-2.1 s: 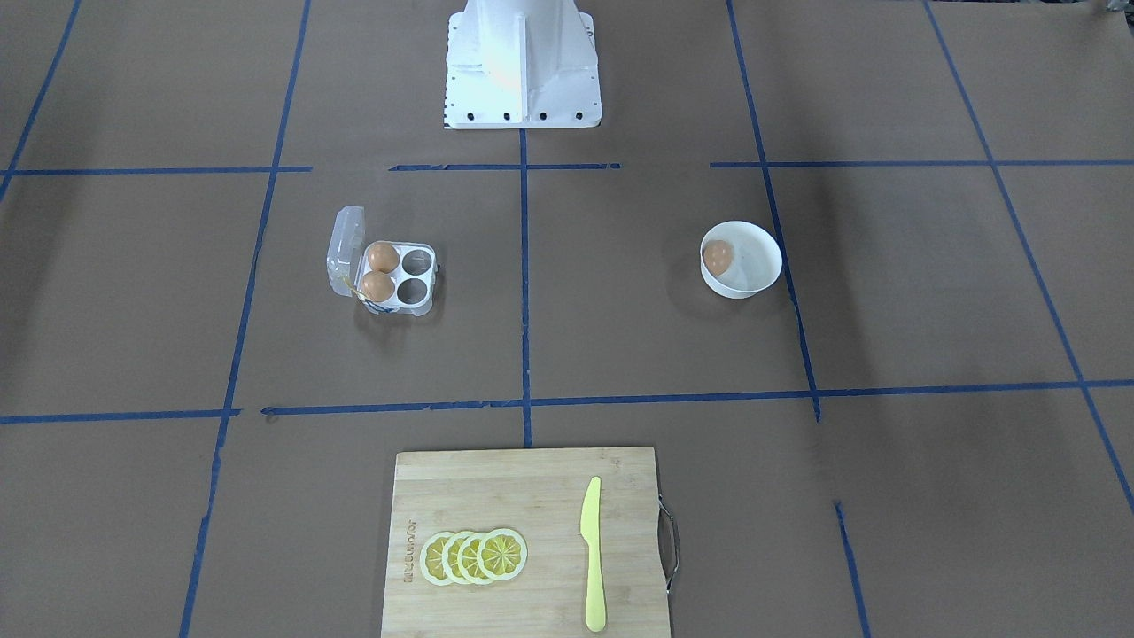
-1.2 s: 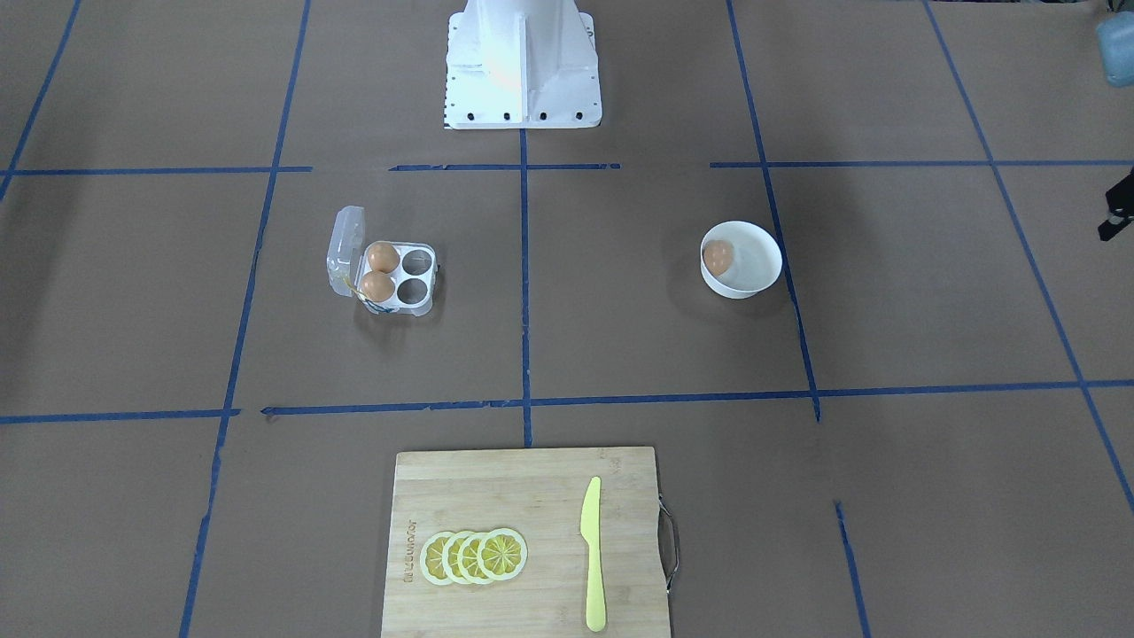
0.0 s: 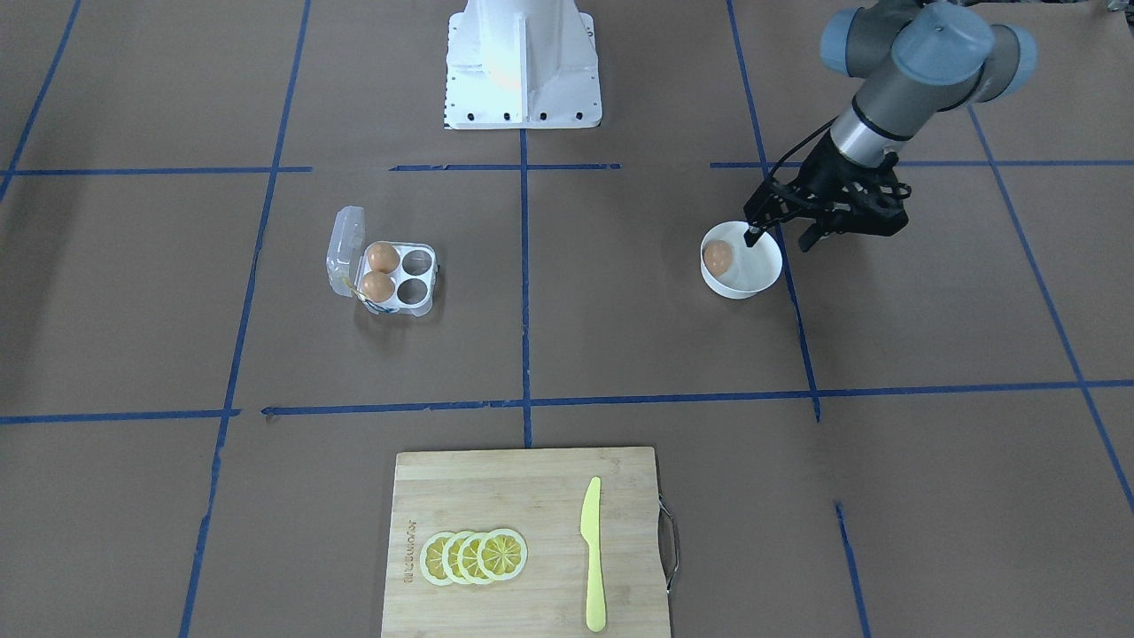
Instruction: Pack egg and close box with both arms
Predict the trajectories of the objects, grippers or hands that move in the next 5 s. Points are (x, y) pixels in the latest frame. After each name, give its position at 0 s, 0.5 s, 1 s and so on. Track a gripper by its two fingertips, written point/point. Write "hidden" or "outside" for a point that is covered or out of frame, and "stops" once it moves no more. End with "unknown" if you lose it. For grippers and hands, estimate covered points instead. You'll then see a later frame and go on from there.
brown egg: (718, 257) (718, 257) (718, 257) (718, 257) (718, 255) (722, 252) (724, 254) (726, 256) (652, 255) (557, 252) (464, 250)
robot's left gripper: (800, 249)/(748, 243) (762, 263)/(717, 260) (754, 259)/(711, 256) (749, 259)/(710, 256) (742, 255)/(703, 252) (740, 255)/(704, 252) (735, 255)/(708, 253) (736, 249)/(710, 248) (739, 242)/(711, 240) (621, 246)/(593, 241) (473, 245)/(446, 236)

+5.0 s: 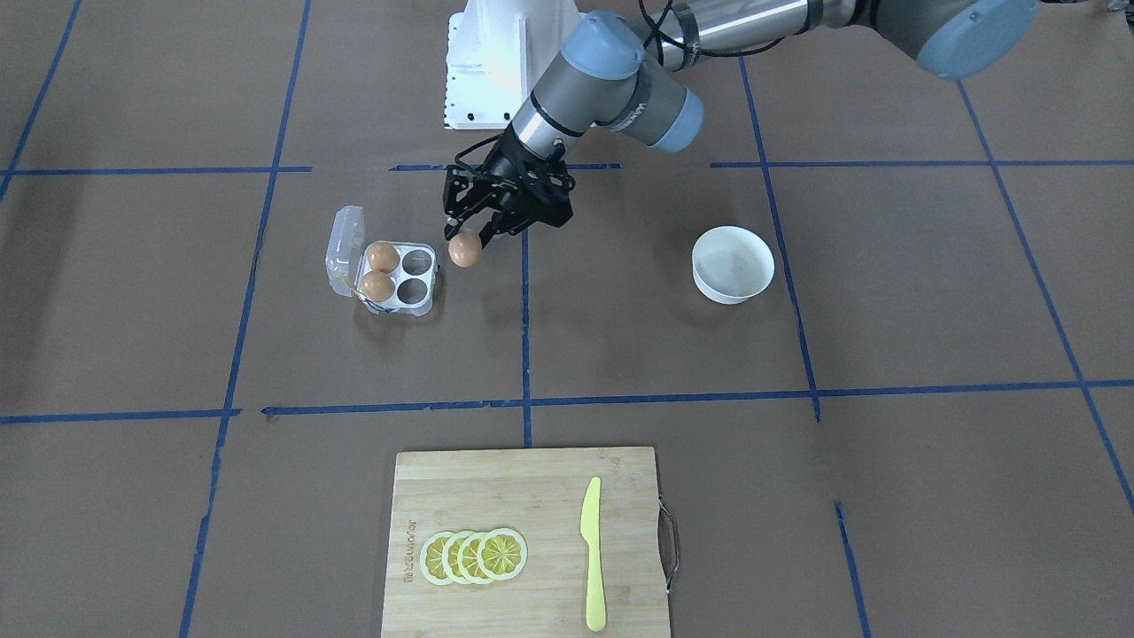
brown egg: (464, 250) (446, 263) (428, 275) (410, 288) stops
robot's left gripper: (475, 245)/(448, 236) (411, 250)/(383, 240) (418, 261)/(383, 250) (461, 254)/(403, 235) (555, 252)/(491, 234) (733, 272)/(658, 257) (928, 291)/(845, 276) (1024, 296)/(937, 278) (1118, 300)/(1028, 283) outside/(1104, 278) outside
robot's right gripper: outside outside outside outside (19, 276)/outside (217, 268)/(195, 270) (313, 240)/(313, 240) (411, 233)/(411, 233) (434, 239)/(431, 239) (320, 284)/(266, 285) (25, 286)/outside

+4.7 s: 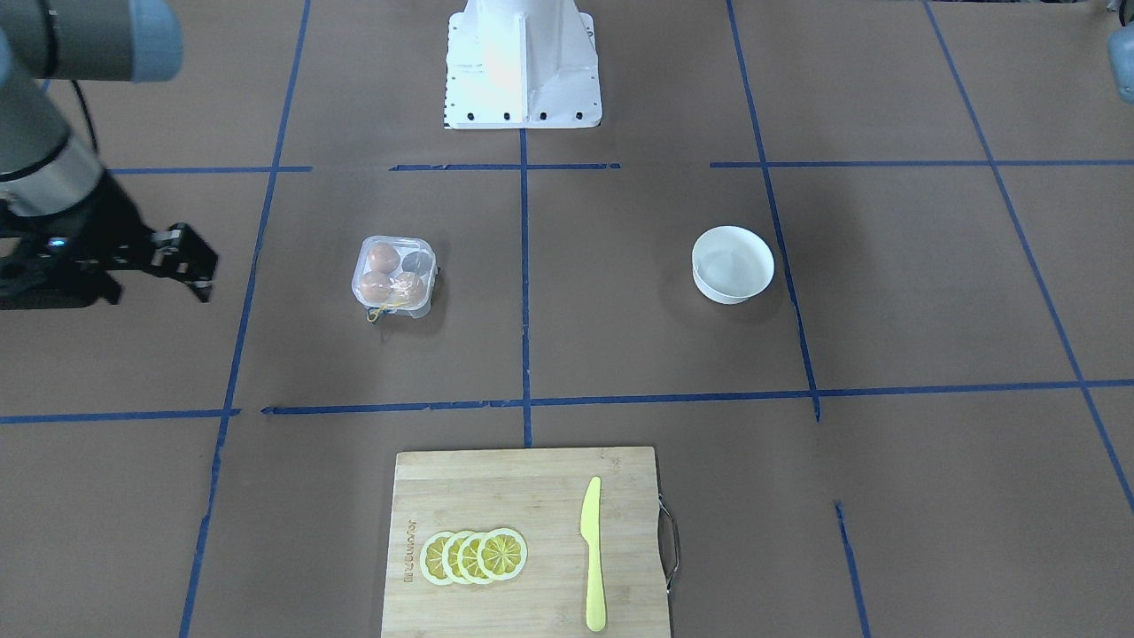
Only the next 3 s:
robot's right gripper: (207, 292)/(126, 295) outside outside outside outside outside outside

